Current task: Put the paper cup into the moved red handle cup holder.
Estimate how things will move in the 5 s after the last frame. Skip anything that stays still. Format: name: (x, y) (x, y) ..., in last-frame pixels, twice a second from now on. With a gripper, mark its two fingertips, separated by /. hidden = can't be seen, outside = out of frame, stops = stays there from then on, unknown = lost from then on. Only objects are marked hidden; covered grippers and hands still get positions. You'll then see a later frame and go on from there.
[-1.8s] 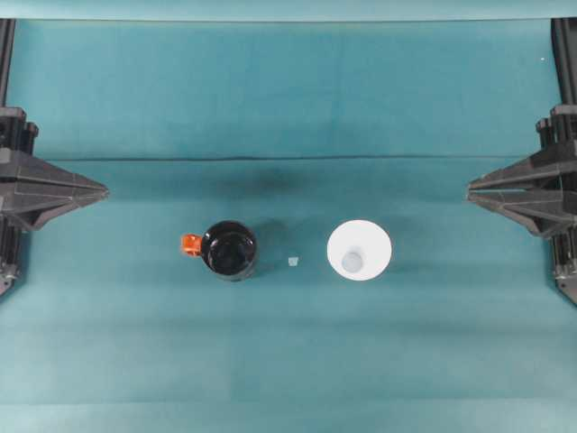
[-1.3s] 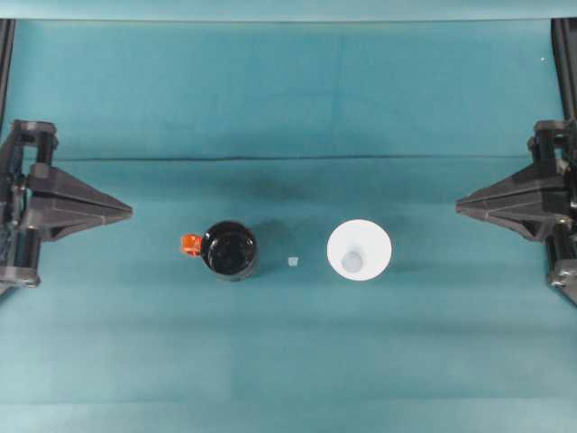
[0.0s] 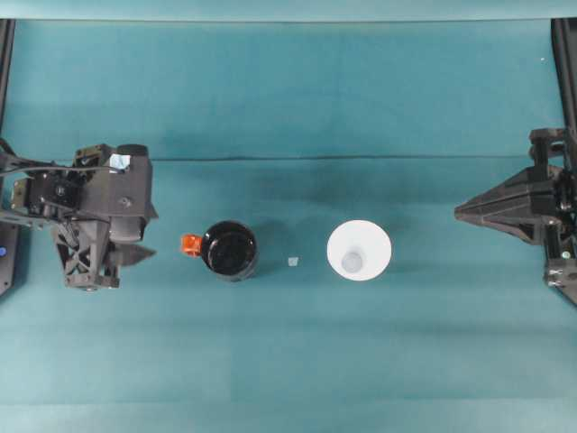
black cup holder with red handle: (226, 250) (226, 250) (226, 250) (226, 250) (228, 248) (232, 238) (228, 227) (262, 235) (289, 242) (289, 248) (288, 249)
robot's left gripper: (162, 214)/(159, 258) (181, 208)/(177, 267) (205, 217)/(198, 273) (205, 218)/(200, 271) (205, 236)/(203, 253) (206, 237)/(204, 253) (200, 216)/(198, 234) (238, 216)/(236, 234) (261, 230)/(260, 247) (264, 236)/(263, 252) (260, 237)/(259, 253)
robot's right gripper: (460, 211)/(460, 210) (460, 211)/(460, 210) (460, 212)/(460, 211) (461, 213)/(461, 213) (462, 213)/(461, 212) (463, 213)/(463, 212) (464, 212)/(464, 211) (465, 211)/(465, 211) (473, 212)/(473, 211) (480, 212)/(480, 211) (480, 211)/(480, 211)

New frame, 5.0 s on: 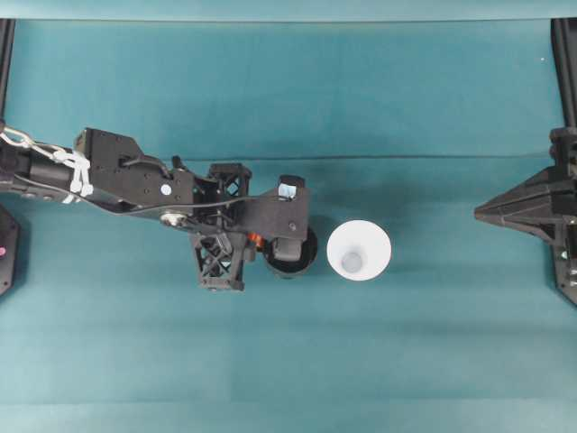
white paper cup: (359, 250) (359, 250) (359, 250) (359, 250) (359, 250) (359, 250) (359, 250) (359, 250) (358, 248) (356, 245) (341, 238)
robot's left gripper: (260, 237)/(259, 253) (264, 237)/(262, 254) (263, 221)/(258, 275) (229, 202)/(222, 263) (179, 206)/(169, 269) (172, 206)/(163, 270) (169, 207)/(160, 270) stops
robot's right gripper: (480, 211)/(480, 211) (480, 212)/(480, 211) (480, 211)/(480, 211) (482, 214)/(482, 214) (447, 192)/(447, 189) (385, 228)/(404, 170) (361, 236)/(382, 181) (356, 244)/(377, 190) (357, 242)/(371, 207) (356, 231)/(356, 231) (351, 193)/(351, 193)

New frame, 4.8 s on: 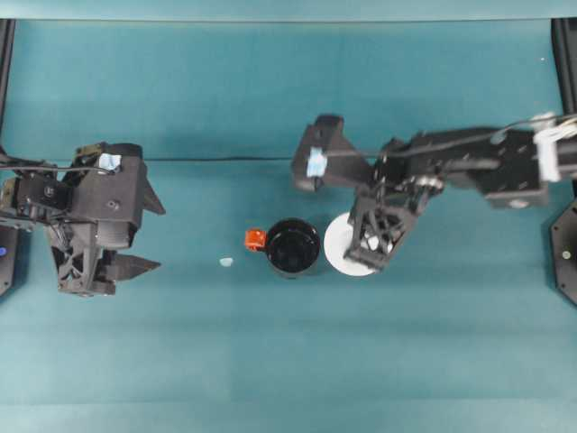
white paper cup: (354, 244) (321, 230) (287, 216) (293, 235) (294, 242) stops
robot's left gripper: (168, 208)/(162, 271) (167, 209)/(161, 271) (167, 209)/(161, 271) (167, 209)/(161, 271) (168, 207)/(163, 269) (168, 206)/(163, 268) (168, 206)/(163, 268) (167, 207)/(162, 269) (157, 204)/(152, 266) stops
robot's right gripper: (360, 221)/(360, 221) (326, 179)/(326, 179) (293, 195)/(293, 195) (299, 216)/(299, 216) (299, 222)/(299, 221) (296, 221)/(296, 221) (287, 238)/(298, 208) (281, 244)/(298, 196) (296, 230)/(312, 176) (338, 234)/(349, 177) (353, 238)/(362, 180)

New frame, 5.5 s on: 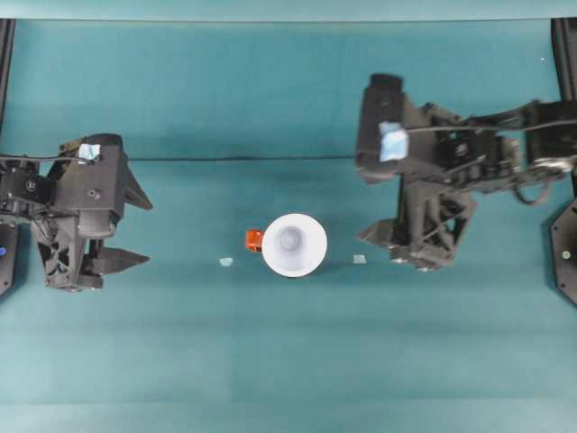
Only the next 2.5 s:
robot's right gripper: (360, 235)/(368, 174) (368, 227)/(375, 164) stops

